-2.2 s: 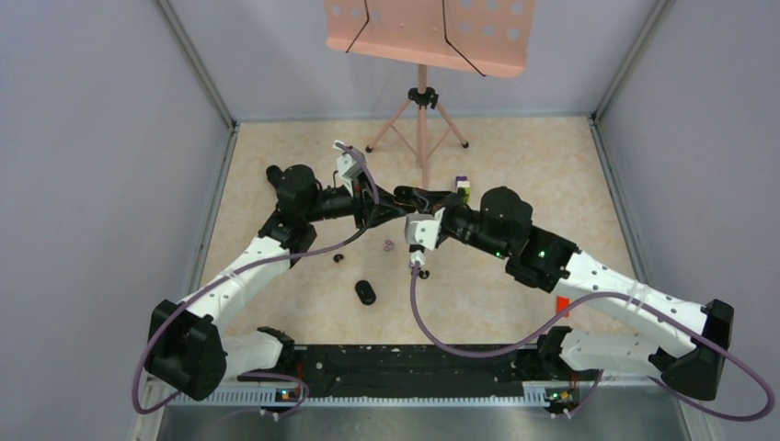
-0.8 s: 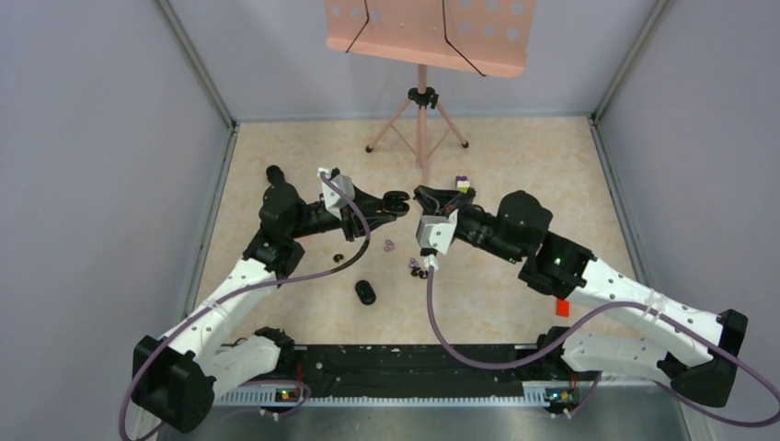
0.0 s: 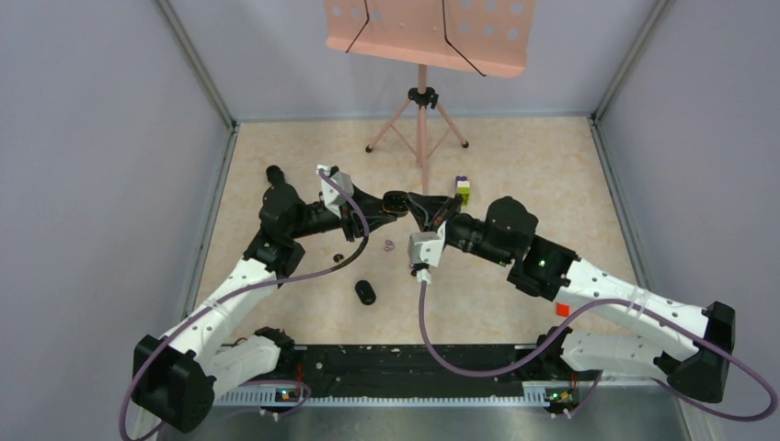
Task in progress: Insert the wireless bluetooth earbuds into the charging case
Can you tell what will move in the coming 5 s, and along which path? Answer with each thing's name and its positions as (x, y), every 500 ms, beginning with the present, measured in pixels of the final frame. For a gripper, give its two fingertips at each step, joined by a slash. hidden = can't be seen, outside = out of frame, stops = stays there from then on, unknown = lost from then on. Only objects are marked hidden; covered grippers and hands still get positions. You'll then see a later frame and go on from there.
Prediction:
robot's right gripper: (407, 197)/(407, 196) (404, 199)/(405, 198) (404, 198)/(404, 197) (404, 199)/(404, 197) (403, 201)/(403, 199) (401, 216)/(400, 195) (402, 214)/(411, 181) (395, 181)/(418, 151) (388, 200)/(409, 174) (396, 204)/(417, 182) (397, 205)/(416, 184)

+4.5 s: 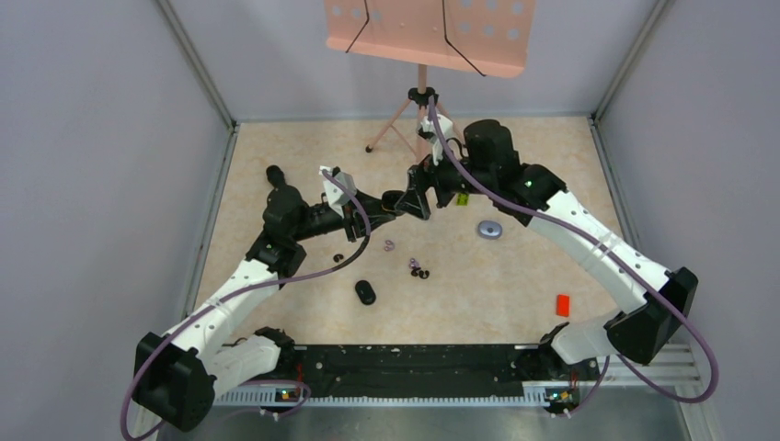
black charging case: (394, 201) (393, 202) (392, 202) (386, 200) (363, 203) (346, 206) (340, 204) (340, 202) (339, 202) (339, 201) (351, 203)
robot's left gripper: (392, 207)/(395, 214) (392, 207)/(395, 214) (392, 207)/(394, 214) (385, 205)/(389, 212) (356, 209)/(361, 212) (346, 213)/(351, 216) (340, 212)/(345, 213) (340, 210)/(345, 212) (339, 210)/(344, 212) (339, 209)/(344, 211) (350, 216)/(354, 219)
robot's right gripper: (397, 204)/(417, 182) (397, 205)/(417, 185) (401, 201)/(421, 182) (414, 208)/(432, 183) (438, 259)/(439, 252) (416, 272)/(415, 265) (413, 277)/(412, 271) (413, 274)/(412, 265) (414, 276)/(413, 265) (413, 275)/(412, 269) (406, 240)/(407, 237)

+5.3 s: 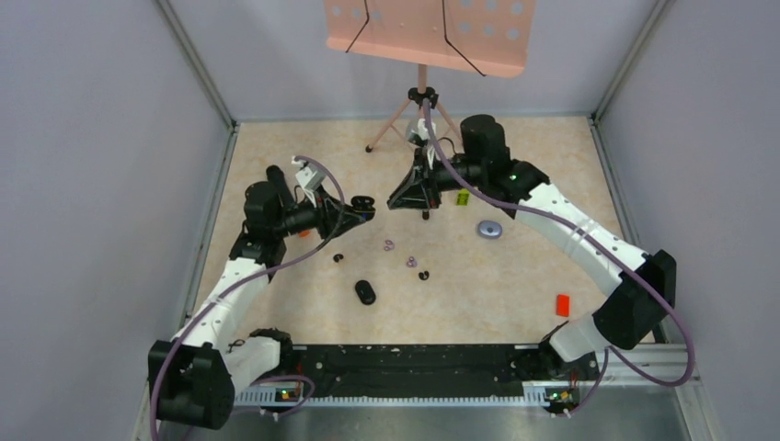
black charging case: (362, 205) (380, 202) (380, 201) (380, 201) (379, 199) (377, 197) stops
robot's left gripper: (362, 213)/(365, 217) (378, 206)/(379, 212) (379, 204)/(380, 211) (379, 202)/(379, 209) (378, 200)/(378, 206) stops
robot's right gripper: (389, 201)/(390, 198) (377, 185)/(377, 182) (372, 190)/(372, 186) (368, 189)/(367, 185) (368, 189)/(367, 186) (367, 191)/(367, 186) (370, 197)/(368, 181) (368, 177)/(368, 155) (367, 197)/(370, 174) (365, 194)/(370, 173) (371, 192)/(377, 173)

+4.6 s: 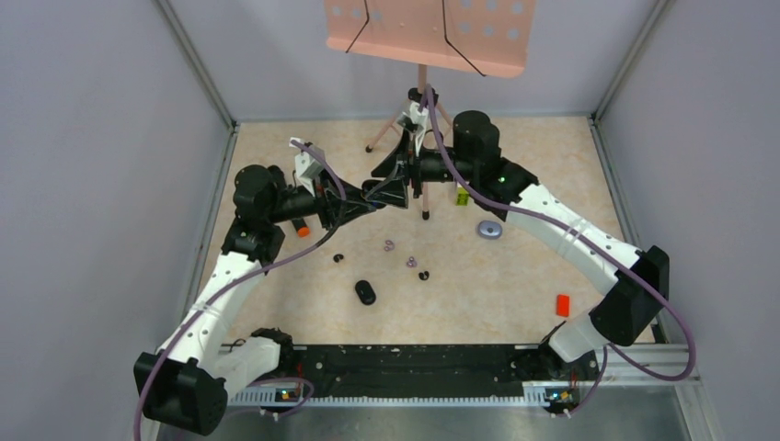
black charging case: (373, 191) (372, 193) (372, 195) (374, 201) (373, 224) (370, 237) stops
robot's left gripper: (374, 198)/(376, 205) (373, 198)/(375, 204) (373, 202)/(375, 209) (372, 197)/(375, 203) (374, 237)/(378, 238) (368, 238)/(374, 237) (337, 227)/(361, 225) (325, 213)/(354, 212) (339, 217)/(362, 221) (350, 217)/(367, 222) (374, 203)/(387, 208)
robot's right gripper: (366, 194)/(372, 173) (371, 193)/(376, 174) (372, 205)/(374, 186) (376, 205)/(377, 184) (439, 214)/(451, 192) (458, 236)/(473, 215) (471, 231)/(485, 215) (485, 240)/(494, 219) (488, 242)/(494, 221) (492, 235)/(495, 222) (446, 213)/(449, 196)

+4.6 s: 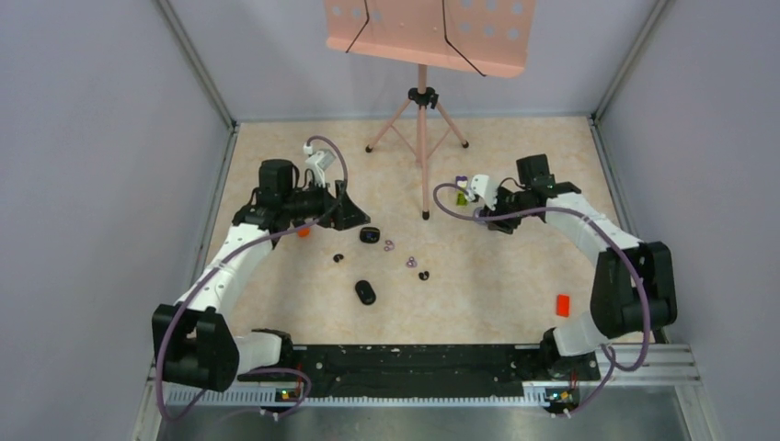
lavender charging case: (484, 216) hidden hidden hidden hidden (405, 201) (403, 203) (404, 203) (404, 199) (402, 197) (387, 193)
robot's left gripper: (353, 213)/(369, 218) (390, 191)/(401, 200) (406, 187)/(409, 192) (407, 185)/(410, 189) (408, 185)/(410, 189) (402, 202)/(402, 212) (404, 202)/(403, 213) (405, 203)/(405, 214) stops
robot's right gripper: (489, 226)/(492, 212) (431, 200)/(434, 182) (416, 195)/(420, 177) (413, 192)/(417, 174) (411, 197)/(416, 172) (415, 192)/(418, 170) (412, 213)/(412, 198) (413, 208)/(413, 200) (412, 204)/(413, 196) (411, 203)/(413, 189) (416, 186)/(420, 174)

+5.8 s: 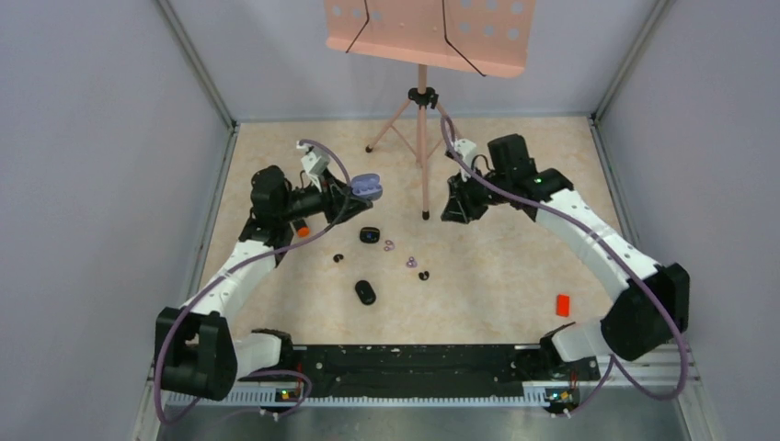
lavender charging case: (366, 186) (347, 190) (334, 193) (328, 192) stops
robot's left gripper: (369, 196)/(373, 202) (348, 200)/(353, 204) (333, 201)/(339, 204) (329, 202)/(335, 204) stops
robot's right gripper: (443, 216)/(447, 211) (416, 240)/(415, 234) (425, 265)/(423, 261) (420, 271)/(416, 266) (417, 268)/(413, 263) (419, 269)/(415, 264) (417, 267)/(413, 263) (415, 266)/(410, 261) (411, 263)/(407, 258) (404, 268)/(400, 264) (399, 264)/(397, 261)

